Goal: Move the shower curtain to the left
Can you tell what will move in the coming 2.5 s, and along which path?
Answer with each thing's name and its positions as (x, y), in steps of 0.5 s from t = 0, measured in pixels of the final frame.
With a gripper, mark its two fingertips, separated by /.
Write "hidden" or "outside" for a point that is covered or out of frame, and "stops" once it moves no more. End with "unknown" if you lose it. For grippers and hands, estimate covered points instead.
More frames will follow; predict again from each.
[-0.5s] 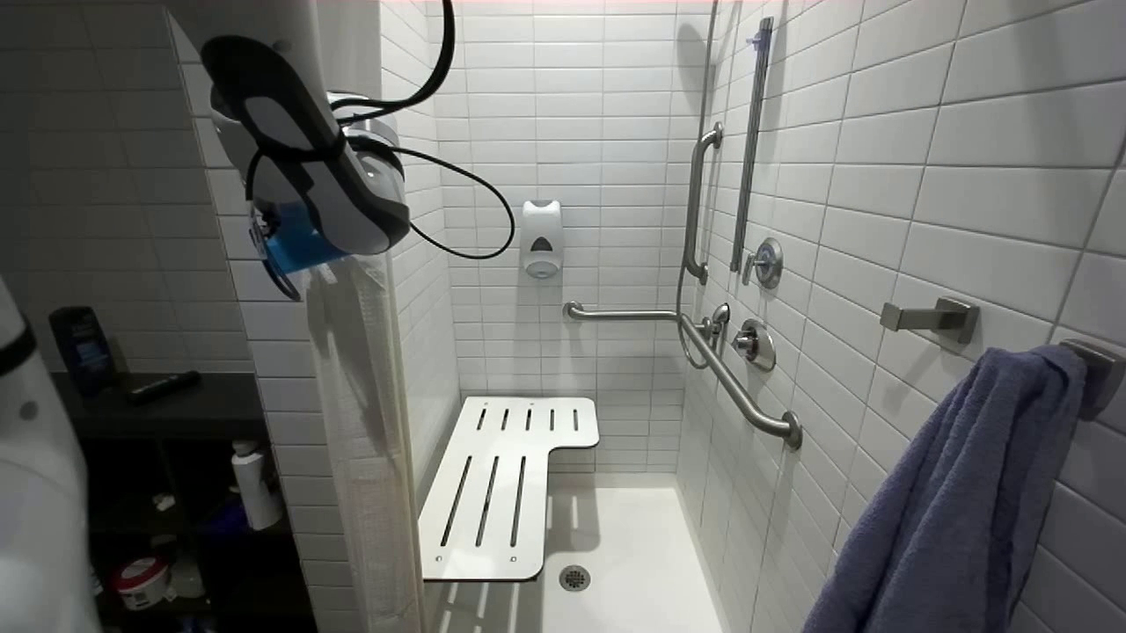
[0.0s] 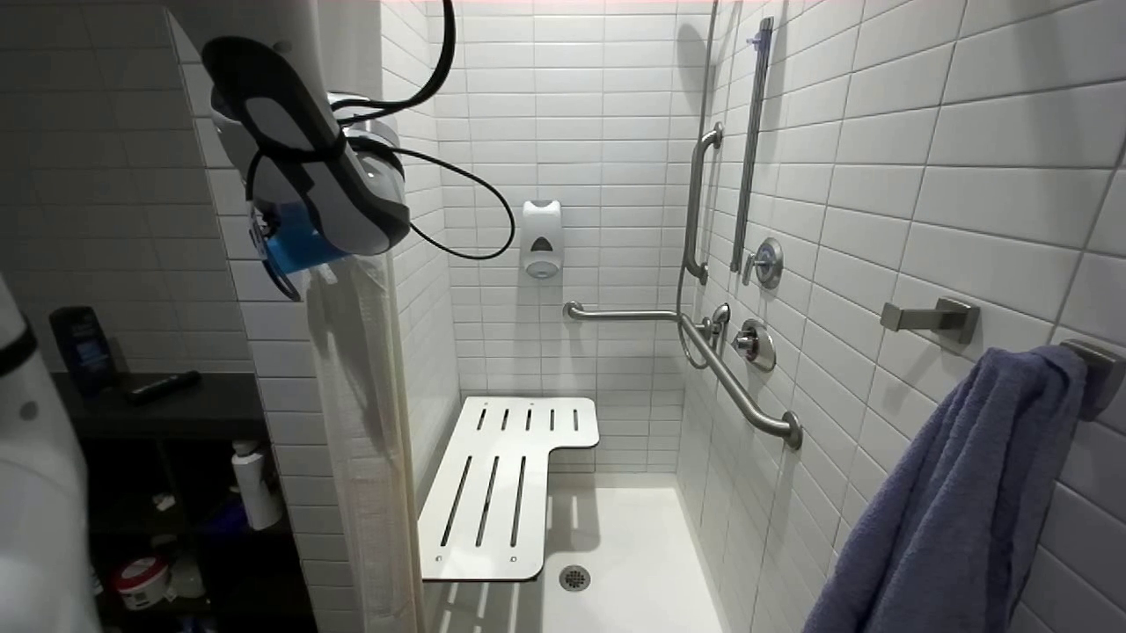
gripper: (327, 253)/(309, 258) (350, 238)/(309, 253) (366, 218)/(317, 238) stops

